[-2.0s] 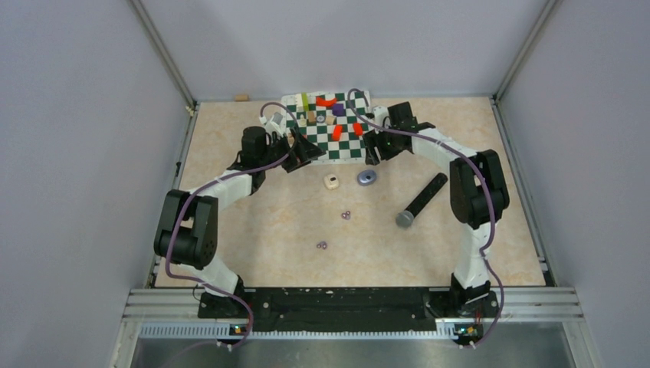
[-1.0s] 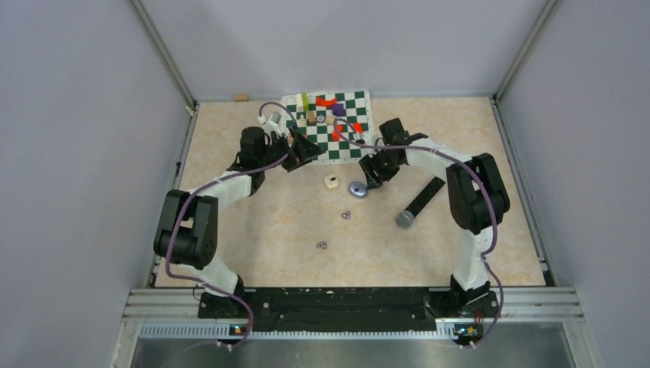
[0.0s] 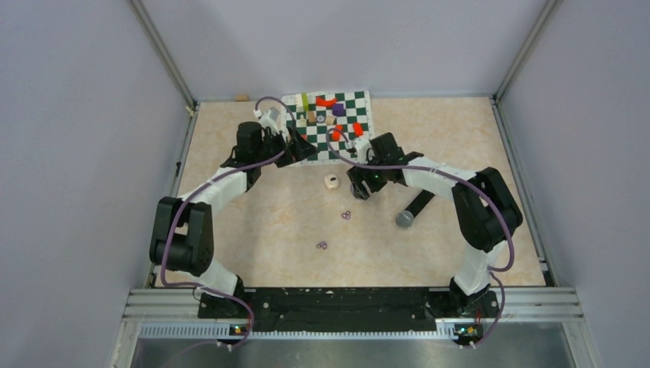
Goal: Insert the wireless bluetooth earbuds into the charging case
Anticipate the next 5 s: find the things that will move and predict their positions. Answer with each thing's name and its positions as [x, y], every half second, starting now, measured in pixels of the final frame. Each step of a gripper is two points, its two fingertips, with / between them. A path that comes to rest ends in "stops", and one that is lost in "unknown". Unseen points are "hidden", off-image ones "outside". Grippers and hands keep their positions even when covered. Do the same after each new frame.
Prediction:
lavender charging case: [360, 190] [360, 191] [360, 191] hidden [355, 163] [354, 167] [353, 168] [352, 168] [353, 171] [353, 189] [353, 192]
robot's left gripper: [300, 156]/[318, 150] [298, 158]/[316, 151] [298, 158]/[315, 151] [303, 158]/[319, 152] [337, 168]/[347, 167] [353, 175]/[360, 177] [354, 176]/[359, 177] [356, 177]/[359, 177] [357, 177]/[359, 179] [357, 190]/[356, 196] [358, 194]/[357, 202]
robot's right gripper: [355, 195]/[368, 183] [355, 199]/[366, 188] [358, 196]/[365, 188] [359, 190]/[365, 180] [360, 171]/[366, 159] [360, 178]/[365, 166] [358, 180]/[363, 167] [357, 181]/[361, 168] [358, 182]/[366, 159] [366, 187]/[369, 167] [356, 204]/[355, 188]

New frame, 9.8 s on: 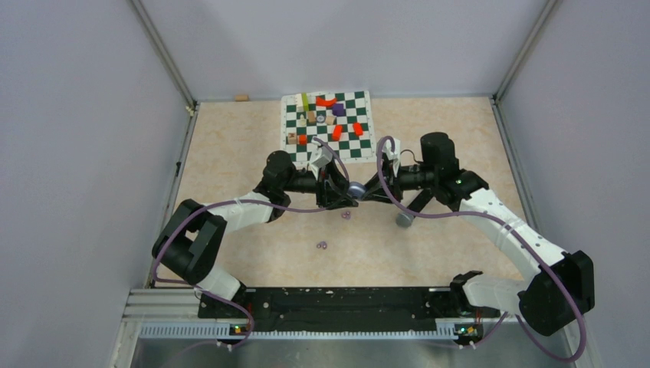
lavender charging case: [356, 190] [356, 191] [357, 191] [358, 189] [359, 190] [359, 193] [359, 193] [359, 192] [359, 190] [360, 188] [347, 177]
robot's left gripper: [360, 193]/[359, 203] [360, 193]/[359, 204] [359, 194]/[359, 201] [360, 193]/[359, 200] [360, 191]/[359, 198] [360, 196]/[359, 203] [360, 196]/[358, 203] [360, 196]/[358, 203] [359, 195]/[358, 202] [359, 196]/[358, 203] [351, 185]/[350, 193]
robot's right gripper: [362, 195]/[362, 189] [362, 196]/[363, 190] [362, 197]/[363, 190] [365, 193]/[367, 182] [366, 190]/[369, 178] [365, 182]/[370, 166] [364, 190]/[367, 170] [363, 193]/[367, 170] [363, 190]/[370, 166] [367, 178]/[379, 154] [372, 167]/[385, 144]

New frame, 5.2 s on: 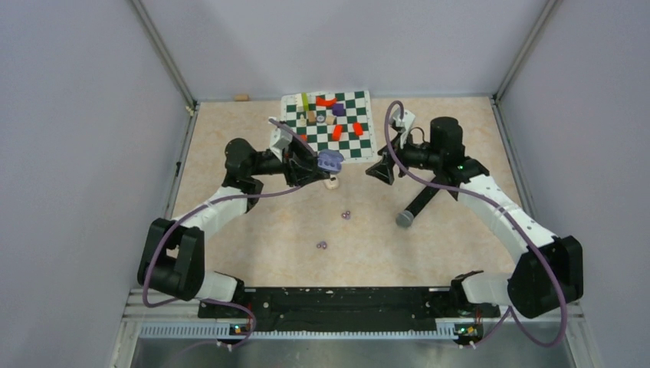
lavender charging case: [330, 162] [310, 165] [307, 171] [307, 171] [307, 171] [307, 171] [307, 171] [308, 172] [315, 178] [330, 185] [334, 190]
purple earbud: [346, 215] [346, 215] [346, 215] [346, 215] [346, 215] [345, 214] [345, 211] hidden [344, 175] [340, 181] [334, 192]
robot's left gripper: [331, 167]/[331, 175] [307, 169]/[308, 178] [306, 175]/[307, 183] [306, 175]/[307, 183] [306, 174]/[307, 183] [306, 175]/[307, 183] [306, 174]/[307, 182] [306, 175]/[307, 184] [312, 183]/[313, 192] [330, 193]/[329, 203] [334, 193]/[333, 202]
robot's right gripper: [367, 170]/[377, 153] [360, 209]/[363, 191] [353, 219]/[351, 207] [350, 226]/[348, 221] [347, 224]/[346, 219] [346, 222]/[344, 217] [345, 215]/[344, 213] [345, 209]/[345, 208] [353, 173]/[353, 172] [342, 182]/[342, 180] [336, 197]/[336, 196]

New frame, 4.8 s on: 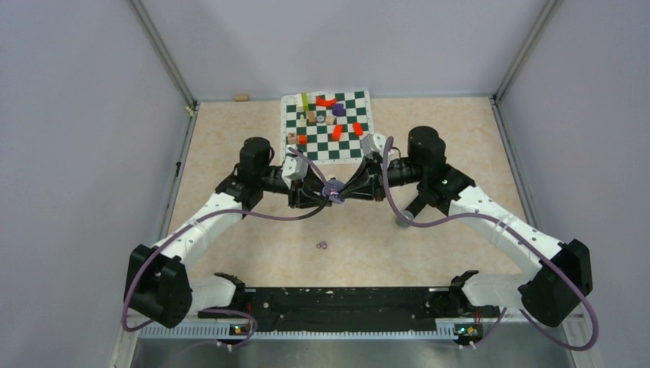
lavender charging case: [334, 190] [335, 190] [335, 190] [336, 191] [336, 192] [334, 190] [331, 189] [323, 188] [318, 187] stops
purple earbud: [334, 192] [333, 192] [332, 192] [333, 193] [333, 194] [331, 193] [329, 192] [321, 191] [315, 190] stops
robot's left gripper: [334, 194]/[332, 203] [335, 193]/[333, 202] [335, 194]/[334, 203] [336, 195]/[334, 205] [335, 196]/[334, 205] [335, 196]/[334, 205] [326, 189]/[325, 199] [317, 187]/[316, 197] stops
robot's right gripper: [337, 195]/[336, 194] [336, 195]/[335, 194] [334, 195]/[334, 193] [334, 194]/[334, 193] [334, 195]/[334, 193] [331, 193]/[331, 189] [352, 166]/[353, 153] [341, 193]/[343, 188] [323, 223]/[325, 220] [328, 236]/[330, 234] [326, 238]/[327, 237]

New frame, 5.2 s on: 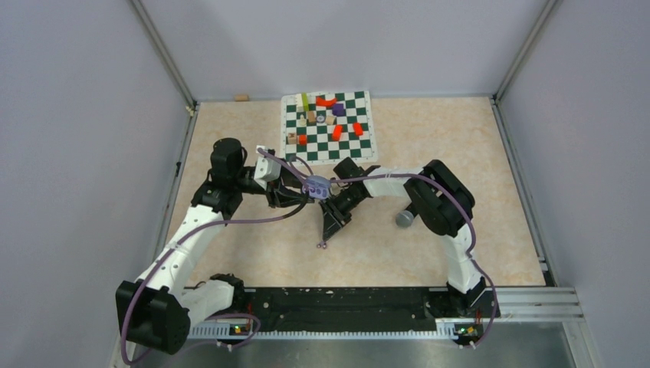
lavender charging case: [317, 187] [317, 187] [316, 187] [316, 187] [316, 187] [317, 187] [317, 183] [318, 179] [320, 170] [314, 180] [309, 183]
purple earbud: [314, 190] [314, 190] [313, 190] [313, 190] [313, 190] [314, 190] [314, 186] [315, 182] [317, 173] [310, 183] [305, 186]
purple earbud: [322, 245] [322, 246] [321, 249] [321, 251] [323, 255] [326, 259] stops
robot's left gripper: [316, 189]/[315, 199] [316, 189]/[314, 199] [315, 188]/[314, 199] [315, 189]/[314, 199] [315, 189]/[314, 199] [315, 189]/[314, 199] [315, 188]/[314, 198] [315, 181]/[315, 191] [318, 174]/[318, 183] [312, 180]/[311, 191] [305, 184]/[303, 196]
robot's right gripper: [324, 240]/[325, 238] [322, 244]/[324, 243] [322, 246]/[324, 244] [321, 250]/[323, 248] [322, 253]/[322, 252] [324, 247]/[324, 246] [327, 230]/[327, 230] [343, 184]/[344, 184] [356, 148]/[356, 147] [327, 217]/[327, 213] [323, 241]/[321, 229]

